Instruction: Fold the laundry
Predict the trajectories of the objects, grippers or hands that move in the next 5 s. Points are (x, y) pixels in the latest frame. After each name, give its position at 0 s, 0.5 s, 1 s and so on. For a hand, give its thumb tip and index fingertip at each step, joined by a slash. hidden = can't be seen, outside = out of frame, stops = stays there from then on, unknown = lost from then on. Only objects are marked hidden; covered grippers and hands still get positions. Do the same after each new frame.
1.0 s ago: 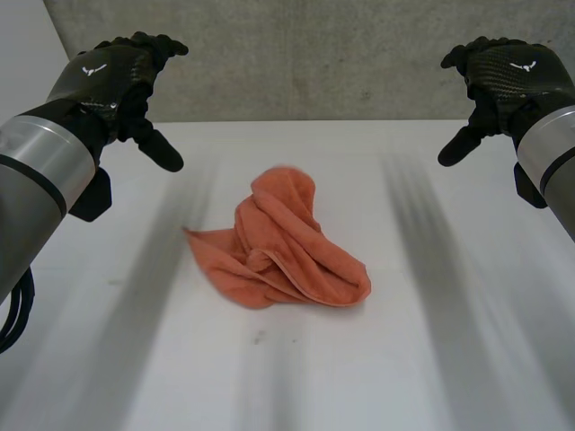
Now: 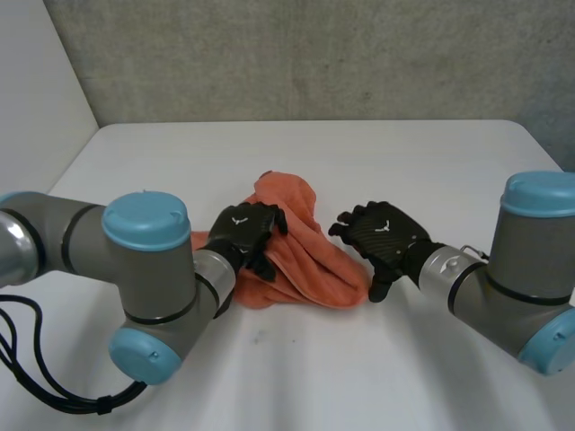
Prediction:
orange towel: (279, 249) (284, 180) (274, 184) (268, 254) (273, 258) (278, 258) (283, 258) (292, 203) (309, 89) (297, 100) (288, 163)
left robot hand: (271, 277)/(285, 232) (235, 131)/(249, 94) (220, 79)/(234, 54) (247, 203)/(258, 175) (236, 279)/(243, 193) (242, 287)/(247, 233) (247, 295)/(251, 272) (174, 184)/(178, 165) (142, 36)/(145, 19) (147, 127)/(155, 95) (155, 222)/(163, 165)
right robot hand: (375, 298)/(331, 233) (394, 130)/(384, 94) (403, 63)/(399, 31) (405, 171)/(398, 154) (420, 190)/(411, 170) (431, 193)/(424, 174) (442, 197)/(436, 179) (451, 198)/(440, 178) outside (455, 97)/(449, 75) (453, 170)/(450, 152)

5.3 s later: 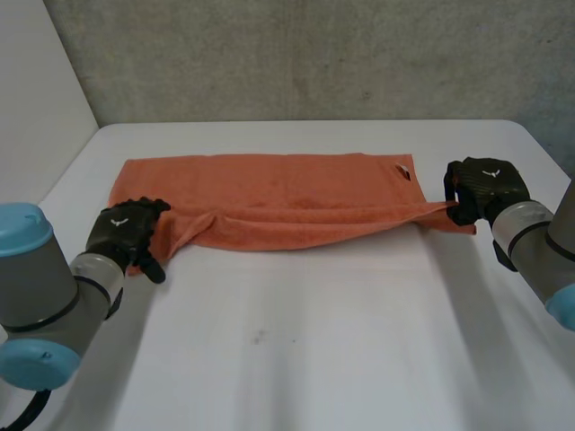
orange towel: (283, 201) (283, 203) (283, 203) (295, 227) (308, 252) (307, 241) (304, 229) (304, 233) (304, 233) (306, 239) (308, 246)
left robot hand: (160, 278)/(168, 207) (181, 257)/(184, 219) (170, 249)/(174, 231) (142, 261)/(158, 234) (115, 272)/(141, 237) (144, 233)/(162, 205) (180, 189)/(192, 152) (166, 192)/(183, 109) (172, 253)/(182, 167) (175, 269)/(182, 184) (175, 271)/(182, 186)
right robot hand: (452, 214)/(450, 198) (447, 223)/(445, 207) (449, 222)/(447, 207) (480, 252)/(460, 229) (510, 282)/(473, 250) (482, 242)/(457, 215) (448, 197)/(437, 158) (468, 216)/(454, 144) (478, 263)/(466, 214) (420, 260)/(400, 218) (344, 243)/(315, 201)

